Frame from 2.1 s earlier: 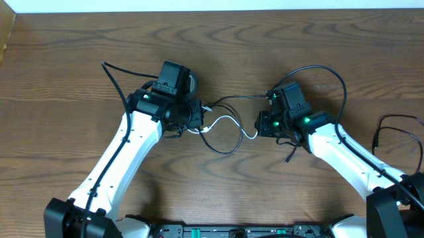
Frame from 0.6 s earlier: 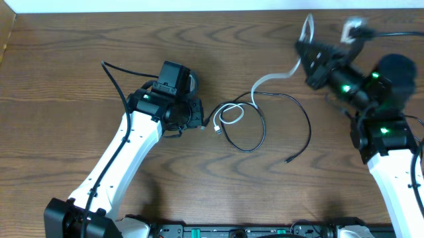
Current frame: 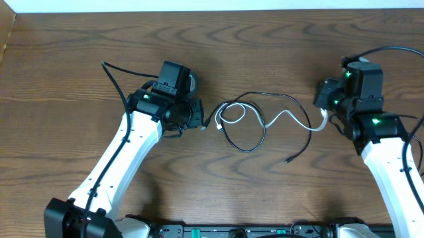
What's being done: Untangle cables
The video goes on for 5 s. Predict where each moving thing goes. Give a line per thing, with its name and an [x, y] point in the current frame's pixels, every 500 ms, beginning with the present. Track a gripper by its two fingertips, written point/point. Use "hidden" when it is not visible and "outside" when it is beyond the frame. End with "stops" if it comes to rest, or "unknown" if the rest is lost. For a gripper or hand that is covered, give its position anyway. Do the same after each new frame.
white USB cable: [262, 116] [253, 117] [253, 117] [253, 117] [253, 117] [257, 111] [276, 84] [298, 61] [304, 75] [310, 89] [324, 62]
long black USB cable: [260, 122] [260, 122] [260, 122] [260, 122] [260, 122] [261, 122] [277, 119] [300, 120] [298, 129] [297, 139] [290, 137]
robot's right gripper: [314, 84]/[326, 87] [264, 112]/[269, 112] [265, 122]/[273, 124] [266, 109]/[276, 111] [273, 119]/[280, 121] [272, 121]/[272, 121] [303, 25]/[303, 25] outside outside [306, 28]/[306, 28] outside

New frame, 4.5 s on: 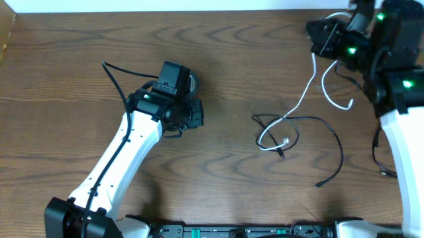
white USB cable: [310, 89] [324, 62] [329, 49] [328, 76] [369, 90] [401, 102] [405, 107] stops
long black USB cable: [297, 139] [290, 137] [285, 136] stops
robot's right gripper: [306, 28]/[306, 28] outside outside [356, 22]/[356, 22] outside outside outside [378, 106]/[389, 118] [360, 138]/[360, 138] [366, 160]/[366, 160] [374, 176]/[374, 176]

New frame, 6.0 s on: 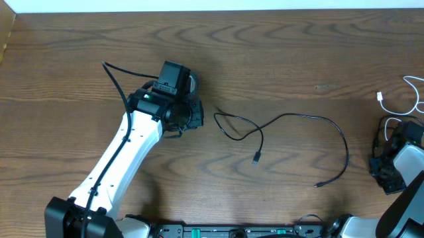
white USB cable: [405, 108] [405, 108] [405, 106] [404, 106] [404, 105] [403, 102] [401, 86] [400, 85] stops
coiled black cable: [399, 146] [399, 144] [399, 142] [396, 141] [397, 139] [397, 133] [396, 111] [395, 110] stops
robot's left gripper: [196, 120]/[197, 119] [196, 120]/[197, 119] [196, 119]/[197, 119] [196, 119]/[197, 119] [196, 119]/[197, 119] [196, 117]/[198, 117] [197, 117]/[198, 116] [197, 117]/[198, 116] [196, 117]/[198, 116] [178, 122]/[180, 122] [164, 124]/[171, 120]
robot's right gripper: [388, 184]/[388, 184] [394, 169]/[394, 169] [398, 160]/[398, 160] [391, 171]/[391, 171] [392, 169]/[392, 169] [401, 159]/[401, 159] [401, 134]/[401, 134] [398, 133]/[398, 133] [348, 109]/[359, 117] [263, 128]/[274, 123] [226, 148]/[236, 133]

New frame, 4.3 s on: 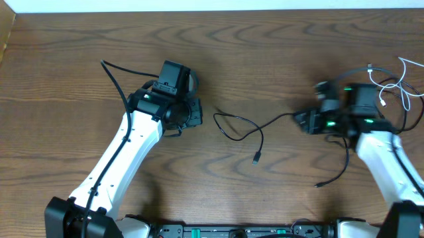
long black USB cable: [285, 136] [285, 136] [301, 141] [328, 142] [351, 117] [375, 93] [380, 104] [375, 125] [369, 124] [362, 123] [357, 122]
robot's left gripper: [193, 117]/[195, 117] [165, 124]/[171, 121] stops
robot's right gripper: [294, 116]/[303, 116] [233, 141]/[244, 127] [234, 130]/[234, 130] [309, 79]/[309, 79] outside outside [392, 86]/[392, 86] [399, 110]/[417, 116] [365, 114]/[379, 121] [330, 132]/[350, 145] [316, 105]/[327, 109]

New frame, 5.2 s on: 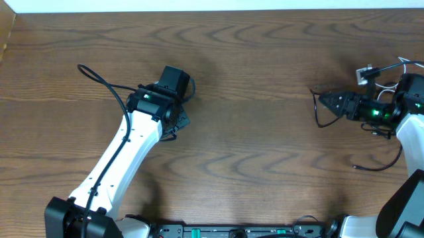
long black USB cable: [356, 122] [356, 122] [356, 122] [355, 122] [353, 121] [348, 119] [344, 117] [343, 118] [344, 108] [352, 35] [377, 53]
robot's right gripper: [321, 97]/[330, 99] [355, 122]/[370, 138] [386, 123]/[402, 142] [329, 121]/[343, 138] [304, 119]/[309, 128] [311, 111]/[311, 111] [331, 76]/[336, 77] [281, 109]/[286, 107] [299, 76]/[299, 76] outside outside

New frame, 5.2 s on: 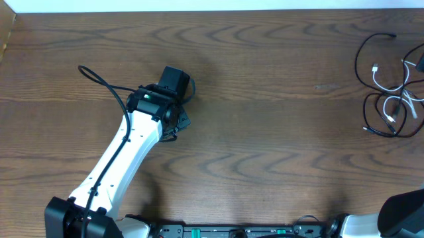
long black USB cable: [388, 71] [379, 71] stops
robot's left gripper: [164, 128]/[173, 124] [164, 128]/[173, 123] [164, 128]/[174, 123] [178, 114]/[189, 110] [183, 105]/[207, 106] [166, 116]/[199, 118] [158, 146]/[192, 144] [148, 148]/[183, 147] [130, 147]/[166, 142] stops
robot's right gripper: outside outside [402, 58]/outside [352, 65]/[379, 76] [303, 90]/[334, 86] [295, 102]/[327, 101] [301, 134]/[332, 140] [303, 132]/[336, 133] [323, 131]/[362, 133] [320, 152]/[358, 154] [319, 165]/[357, 167]

